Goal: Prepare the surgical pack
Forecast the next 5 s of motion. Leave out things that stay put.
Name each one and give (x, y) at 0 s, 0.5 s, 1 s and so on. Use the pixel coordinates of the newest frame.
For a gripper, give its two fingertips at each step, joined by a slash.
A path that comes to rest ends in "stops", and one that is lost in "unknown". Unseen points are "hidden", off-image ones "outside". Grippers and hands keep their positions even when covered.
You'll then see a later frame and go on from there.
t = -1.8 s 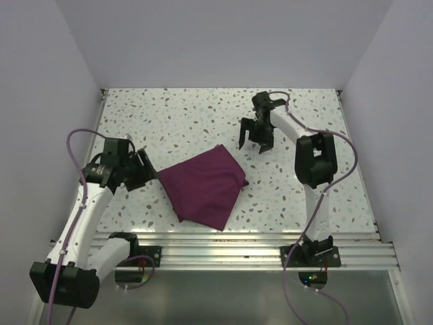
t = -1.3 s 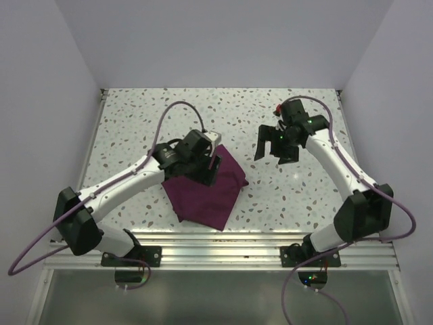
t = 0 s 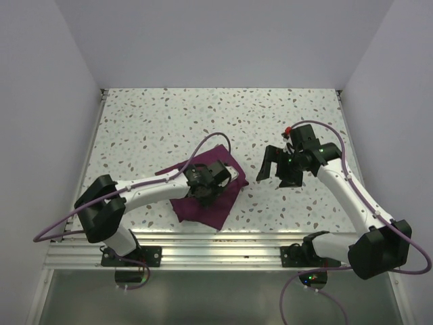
purple surgical cloth: (204, 186) (204, 184) (204, 179) (204, 179) (203, 179) (203, 178) (203, 177) (202, 176) stops
robot's left gripper: (202, 196)/(207, 202) (206, 197)/(206, 197) (208, 191)/(208, 191) (206, 189)/(207, 191) (206, 189)/(208, 191) (207, 189)/(207, 189) (207, 187)/(208, 187) (208, 186)/(208, 186) stops
robot's right gripper: (257, 179)/(279, 185) (255, 180)/(276, 186) (242, 185)/(263, 191) (239, 185)/(259, 191) (238, 185)/(259, 191) (238, 187)/(258, 192) (237, 187)/(257, 193) (233, 188)/(248, 195) (225, 188)/(241, 196) (222, 189)/(223, 190) (217, 190)/(217, 190)

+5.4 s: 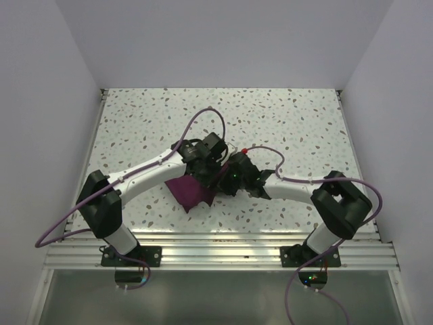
purple surgical cloth: (199, 173) (198, 173) (198, 171) (198, 172) (198, 172) (198, 173) (200, 173) (200, 175) (200, 175) (201, 174) (198, 158)
robot's left gripper: (207, 183)/(207, 183) (206, 182)/(206, 182) (208, 180)/(208, 180) (208, 179)/(208, 179) (208, 179)/(208, 179) (208, 181)/(208, 181) (209, 182)/(209, 182) (208, 185)/(208, 185) (210, 183)/(215, 186) (207, 204)/(208, 204) (205, 196)/(206, 196)
robot's right gripper: (210, 188)/(210, 188) (209, 181)/(210, 181) (207, 173)/(208, 174) (215, 171)/(217, 173) (209, 184)/(209, 185) (201, 185)/(201, 185) (224, 189)/(224, 189) (224, 174)/(224, 174) (231, 146)/(231, 146) (237, 168)/(237, 169) (245, 173)/(245, 173)

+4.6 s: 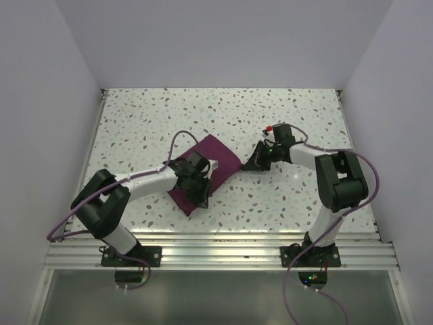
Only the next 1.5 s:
purple surgical cloth: (201, 173) (198, 155) (194, 149) (194, 149)
robot's left gripper: (207, 205)/(207, 205) (204, 186)/(205, 186) (202, 182)/(208, 184) (194, 183)/(213, 188)
robot's right gripper: (242, 169)/(242, 169) (246, 174)/(246, 174) (249, 175)/(251, 176) (246, 175)/(264, 180)

